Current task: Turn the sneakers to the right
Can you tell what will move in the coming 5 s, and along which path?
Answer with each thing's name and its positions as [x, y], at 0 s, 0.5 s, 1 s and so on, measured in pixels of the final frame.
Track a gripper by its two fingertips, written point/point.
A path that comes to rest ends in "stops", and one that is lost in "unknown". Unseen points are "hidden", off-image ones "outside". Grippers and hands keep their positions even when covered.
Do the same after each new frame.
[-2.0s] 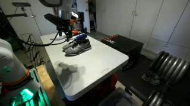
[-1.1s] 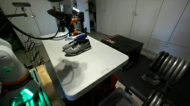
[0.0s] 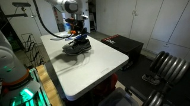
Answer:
gray sneaker: [78, 48] [78, 48] [78, 48] [78, 48] [79, 48] [81, 47] [82, 45] [81, 40] [81, 39] [81, 40] [84, 40]
gray sneaker: [74, 45] [74, 45] [74, 45] [74, 45] [74, 45] [74, 45] [73, 44] [71, 40] [70, 40] [71, 40] [74, 41]
gripper: [83, 38]/[78, 36] [84, 41]/[79, 38] [84, 42]/[79, 40] [84, 43]/[79, 41] [84, 44]/[81, 43] [83, 44]/[81, 43] [83, 41]/[81, 41] [79, 36]/[77, 36] [79, 36]/[77, 36] stops

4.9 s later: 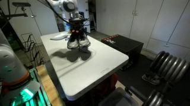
gray sneaker: [84, 40] [86, 39] [87, 38] [84, 43] [84, 43] stops
gray sneaker: [73, 41] [77, 41] [79, 42] [76, 45] [76, 46] [76, 46] [76, 46] [76, 47] stops
gripper: [80, 37]/[78, 38] [80, 37]/[78, 38] [80, 37]/[79, 38] [77, 40]/[76, 41] [77, 41]/[75, 42] [78, 41]/[76, 42] [78, 41]/[76, 42] [78, 41]/[76, 42] [80, 37]/[75, 39] [80, 32]/[72, 33] [76, 30]/[67, 29]

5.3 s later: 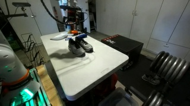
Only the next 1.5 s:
gripper: [76, 30]/[67, 29] [76, 29]/[69, 28] [77, 28]/[72, 27] [79, 27]/[74, 26]

